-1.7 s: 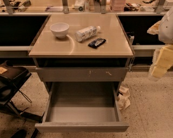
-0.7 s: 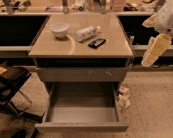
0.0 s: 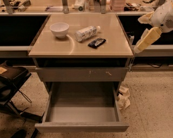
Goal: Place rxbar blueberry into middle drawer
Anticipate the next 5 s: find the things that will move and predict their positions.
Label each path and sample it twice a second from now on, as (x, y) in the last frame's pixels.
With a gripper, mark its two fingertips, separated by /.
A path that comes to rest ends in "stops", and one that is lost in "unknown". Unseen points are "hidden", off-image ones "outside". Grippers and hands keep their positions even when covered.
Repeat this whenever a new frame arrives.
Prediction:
robot gripper: (136, 51)/(139, 20) (133, 50)/(137, 21) (128, 43)/(137, 17) (124, 32)/(139, 12) (119, 31)/(135, 13) (114, 34)/(131, 17) (111, 35)/(126, 18) (102, 35)/(118, 21) (101, 36)/(117, 21) (95, 40)/(110, 25) (92, 43)/(106, 29)

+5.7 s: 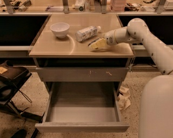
dark blue snack bar: (97, 43) (97, 43) (97, 42) (98, 41) (99, 41) (99, 42) (99, 42) (99, 41) (99, 38) (100, 37) (100, 53)
robot gripper: (90, 47)/(102, 35) (90, 46)/(102, 35) (91, 45)/(99, 36) (93, 43)/(98, 37) (94, 43)/(99, 38) (95, 43)/(99, 38) (94, 43)/(99, 38) (94, 43)/(99, 37) (94, 40)/(99, 33) (94, 41)/(100, 31) (91, 59)/(98, 44)

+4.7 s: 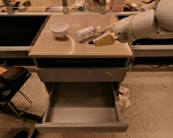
dark blue snack bar: (100, 39) (100, 60) (102, 79) (102, 79) (98, 89) (95, 98) (95, 98) (96, 105) (95, 108) stops
robot gripper: (94, 43)/(100, 32) (92, 65)/(99, 51) (97, 82)/(104, 71) (97, 83)/(104, 71) (93, 92)/(99, 82) (90, 100)/(96, 91) (90, 101)/(96, 91) (92, 107)/(97, 100) (91, 109)/(97, 103) stops

